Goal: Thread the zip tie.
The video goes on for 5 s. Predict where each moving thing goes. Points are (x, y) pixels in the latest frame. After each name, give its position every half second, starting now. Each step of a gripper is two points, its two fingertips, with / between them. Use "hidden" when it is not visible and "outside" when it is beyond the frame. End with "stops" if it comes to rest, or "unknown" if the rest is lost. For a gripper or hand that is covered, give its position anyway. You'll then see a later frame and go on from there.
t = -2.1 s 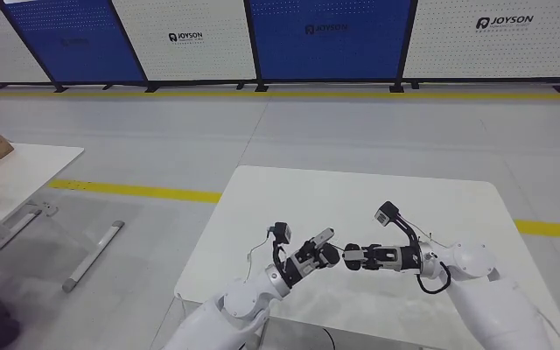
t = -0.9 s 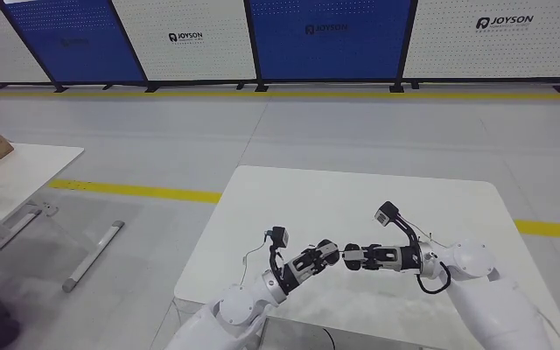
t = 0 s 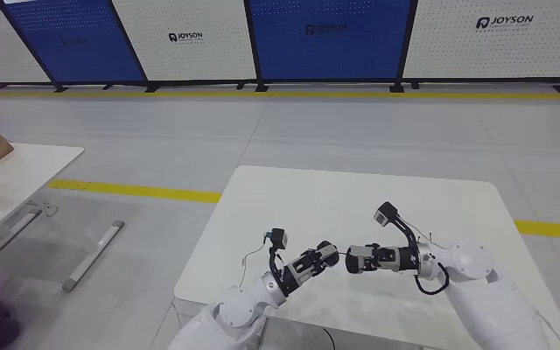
black zip tie: (341, 253) (337, 251) (332, 249) (332, 248) (330, 247) (323, 240) stops
robot's left gripper: (338, 245)/(338, 245) (338, 245)/(338, 244) (337, 244)/(337, 244) (337, 250)/(336, 241) (338, 245)/(338, 244) (333, 239)/(333, 239) (322, 230)/(322, 230) (330, 237)/(330, 237) stops
robot's right gripper: (351, 250)/(345, 262) (345, 250)/(343, 260) (342, 255)/(341, 255) (342, 254)/(342, 254) (342, 254)/(342, 254) (346, 249)/(343, 258) (367, 240)/(355, 253) (367, 240)/(355, 253) (373, 240)/(372, 246) (372, 232)/(383, 243) (391, 202)/(417, 224)

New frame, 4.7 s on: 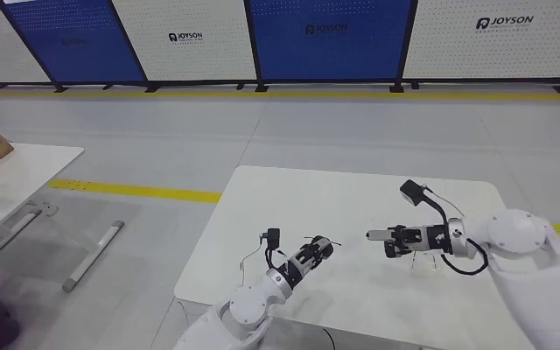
black zip tie: (323, 240) (323, 240) (323, 240) (323, 240) (322, 239) (320, 239) (319, 250) (317, 246) (312, 231) (309, 229) (311, 237)
robot's left gripper: (330, 237)/(330, 237) (330, 237)/(330, 237) (330, 237)/(330, 237) (330, 237)/(330, 237) (330, 237)/(330, 237) (328, 232)/(328, 232) (331, 251)/(331, 251) (327, 247)/(328, 247) (319, 226)/(319, 226) (316, 227)/(316, 227) (320, 238)/(320, 238)
robot's right gripper: (368, 235)/(384, 247) (396, 202)/(428, 226) (406, 202)/(443, 225) (405, 198)/(447, 218) (400, 209)/(440, 226) stops

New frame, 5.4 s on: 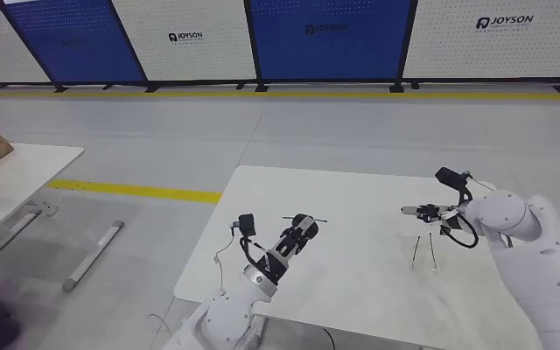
black zip tie: (304, 219) (314, 226) (334, 246) (338, 252) (337, 257) stops
robot's left gripper: (313, 215)/(313, 214) (317, 214)/(317, 214) (343, 245)/(343, 245) (347, 253)/(347, 253) stops
robot's right gripper: (402, 210)/(442, 227) (402, 210)/(442, 227) (402, 210)/(442, 227) (402, 210)/(442, 227) (402, 210)/(442, 227) (400, 217)/(447, 229) (397, 226)/(441, 232) (403, 238)/(448, 231) (395, 248)/(435, 242) (391, 246)/(429, 245) (403, 244)/(438, 247)

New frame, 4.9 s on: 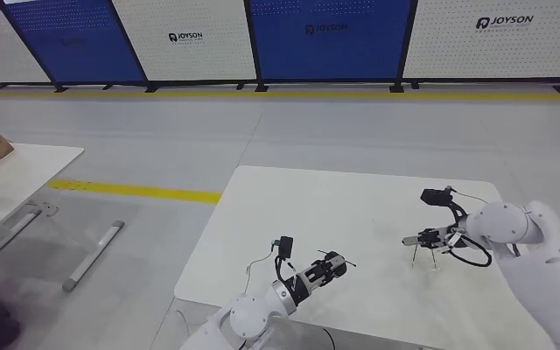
black zip tie: (337, 257) (337, 257) (337, 257) (337, 257) (337, 257) (337, 257) (337, 257) (337, 257) (336, 250) (335, 241) (335, 238)
black zip tie: (416, 252) (416, 252) (416, 252) (416, 252) (416, 252) (417, 250) (414, 240) (408, 224) (401, 216) (393, 211) (394, 209)
robot's left gripper: (345, 255)/(345, 255) (345, 255)/(345, 255) (345, 255)/(345, 255) (345, 255)/(345, 255) (345, 255)/(345, 255) (345, 255)/(345, 255) (345, 255)/(345, 255) (345, 255)/(345, 255) (345, 255)/(345, 255) (342, 239)/(343, 239) (343, 235)/(344, 235)
robot's right gripper: (402, 242)/(442, 245) (408, 243)/(432, 247) (409, 246)/(427, 250) (408, 251)/(425, 254) (407, 252)/(423, 255) (412, 253)/(416, 253) (415, 250)/(415, 250) (407, 219)/(408, 219) (402, 221)/(402, 221) (390, 207)/(390, 207) (391, 205)/(391, 205)

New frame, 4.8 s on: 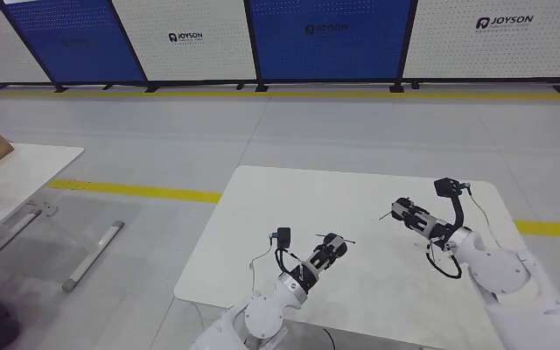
black zip tie: (335, 238) (335, 238) (335, 238) (335, 238) (335, 238) (333, 235) (333, 234) (329, 231) stops
black zip tie: (394, 209) (394, 209) (394, 209) (393, 206) (393, 204) (393, 205) (389, 211) (384, 220) (379, 222) (371, 225) (365, 227)
robot's left gripper: (343, 235)/(344, 235) (343, 235)/(344, 235) (343, 235)/(344, 235) (343, 235)/(344, 235) (343, 235)/(344, 235) (339, 229)/(339, 229) (340, 232)/(340, 232) (334, 225)/(334, 225) stops
robot's right gripper: (391, 205)/(391, 205) (391, 205)/(391, 205) (391, 205)/(391, 205) (391, 205)/(391, 205) (391, 200)/(391, 200) (391, 200)/(391, 200) (386, 207)/(386, 207) (382, 215)/(383, 215) (371, 220)/(371, 220) (365, 222)/(366, 222) (363, 223)/(363, 223)

